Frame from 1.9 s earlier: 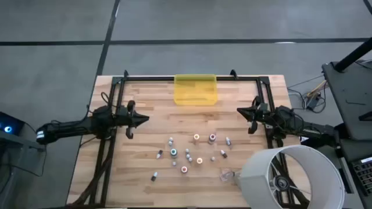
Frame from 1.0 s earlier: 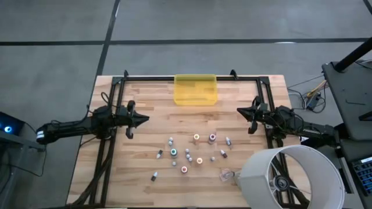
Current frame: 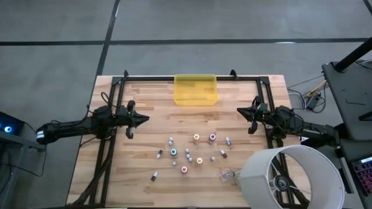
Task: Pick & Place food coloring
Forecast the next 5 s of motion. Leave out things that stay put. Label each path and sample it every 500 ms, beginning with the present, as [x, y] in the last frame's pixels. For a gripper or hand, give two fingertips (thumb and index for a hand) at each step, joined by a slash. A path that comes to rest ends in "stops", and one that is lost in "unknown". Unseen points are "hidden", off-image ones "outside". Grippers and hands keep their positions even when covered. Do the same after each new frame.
robot's left gripper: [151, 120]/[151, 120] [151, 120]/[151, 120] [151, 120]/[151, 120] [151, 120]/[151, 120] [151, 120]/[151, 120] [151, 119]/[151, 119] [151, 118]/[151, 118] [144, 106]/[144, 106] [132, 91]/[132, 91] [142, 89]/[142, 89] [147, 92]/[147, 92]
robot's right gripper: [237, 109]/[237, 109] [237, 109]/[237, 109] [237, 109]/[237, 109] [237, 109]/[237, 109] [237, 109]/[237, 109] [237, 108]/[237, 108] [237, 108]/[237, 108] [245, 99]/[245, 99] [258, 85]/[258, 85] [235, 83]/[235, 82] [220, 90]/[220, 90]

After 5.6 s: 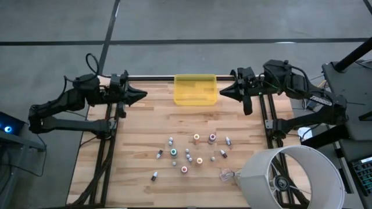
robot's right gripper: [220, 93]/[220, 93] [218, 99]/[218, 99] [217, 102]/[217, 102] [217, 107]/[216, 102] [220, 113]/[218, 104] [219, 121]/[216, 113] [218, 130]/[214, 122] [216, 137]/[211, 130] [215, 140]/[211, 134] stops

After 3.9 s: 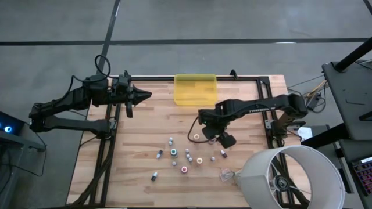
dark red food coloring bottle: [212, 139] [212, 139] [212, 139] [212, 139] [212, 139] [212, 139] [209, 138] [203, 128] [200, 104] [202, 93] [206, 85]
robot's right gripper: [216, 141]/[211, 135] [215, 140]/[210, 133] [215, 142]/[211, 135] [213, 142]/[210, 135] [213, 141]/[210, 136] [212, 141]/[210, 137] [210, 139]/[208, 136] [204, 128]/[204, 124] [201, 102]/[202, 98] [206, 84]/[207, 81] [209, 79]/[210, 76]

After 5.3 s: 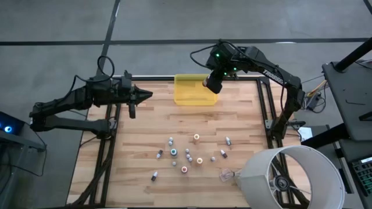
robot's left gripper: [154, 94]/[154, 94] [159, 96]/[159, 96] [159, 93]/[159, 93] [134, 85]/[134, 85] [128, 85]/[128, 85] stops

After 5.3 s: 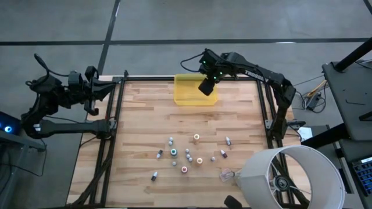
robot's right gripper: [206, 84]/[208, 82] [207, 79]/[209, 77] [207, 79]/[210, 77] [207, 80]/[210, 79] [210, 77]/[213, 75] [211, 74]/[214, 73] [211, 78]/[214, 76] stops

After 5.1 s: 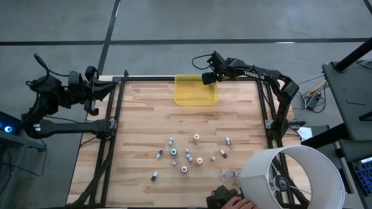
human hand: [224, 208]/[240, 197] [224, 208]/[239, 198] [224, 208]/[238, 199] outside outside outside [222, 208]/[231, 204] stops
robot's right gripper: [211, 79]/[215, 78] [211, 78]/[215, 77] [210, 79]/[214, 78] [210, 77]/[214, 75] [211, 79]/[214, 78] [209, 83]/[209, 83] [209, 87]/[209, 87] [211, 86]/[211, 86] [212, 85]/[212, 85] stops

